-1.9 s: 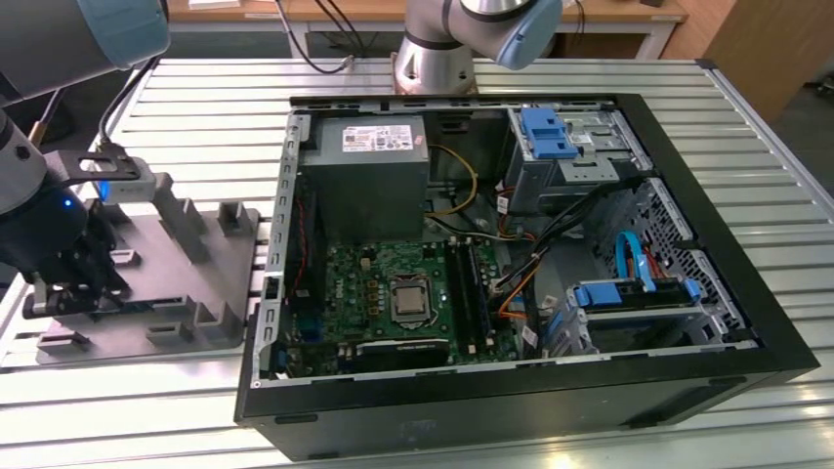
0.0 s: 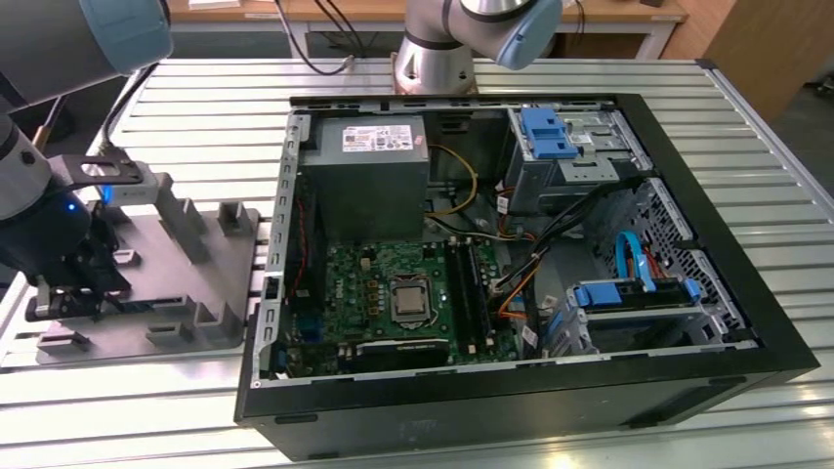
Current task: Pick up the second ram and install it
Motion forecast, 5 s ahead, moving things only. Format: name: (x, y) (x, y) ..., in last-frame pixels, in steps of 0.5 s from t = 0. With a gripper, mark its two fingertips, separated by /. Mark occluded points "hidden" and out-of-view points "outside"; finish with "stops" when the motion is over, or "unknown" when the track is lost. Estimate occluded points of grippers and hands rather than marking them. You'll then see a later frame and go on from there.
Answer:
gripper: (126, 296)/(121, 317) (128, 297)/(123, 318) (129, 298)/(124, 319) (130, 300)/(126, 320) (131, 301)/(127, 321) (133, 302)/(128, 322) (134, 303)/(129, 323) (136, 305)/(131, 325) (136, 305)/(132, 325) (136, 306)/(132, 324) (135, 313)/(134, 317)

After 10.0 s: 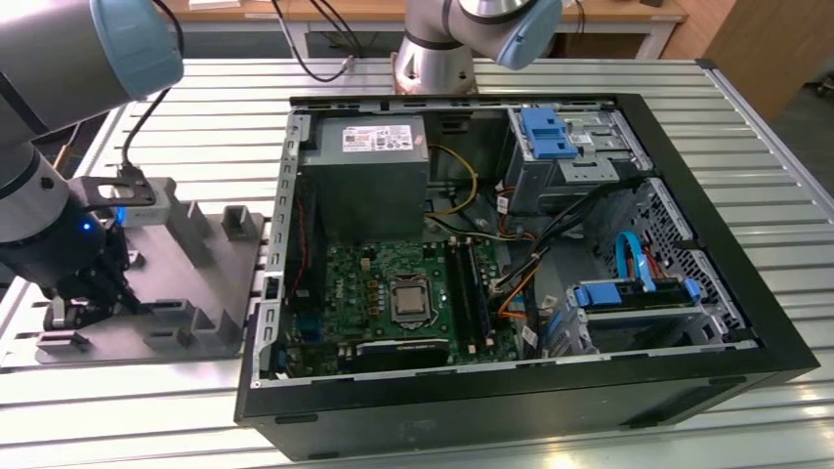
RAM stick: (121, 311) (121, 311) (118, 308) (111, 300) (103, 292) (99, 289) (96, 285) (94, 283) (92, 281) stops
gripper: (136, 313)/(135, 316) (136, 313)/(135, 316) (133, 310)/(132, 313) (124, 303)/(123, 306) (117, 296)/(116, 299) (113, 292)/(111, 295) (110, 289)/(109, 292) (108, 288)/(107, 291) (107, 287)/(106, 290) stops

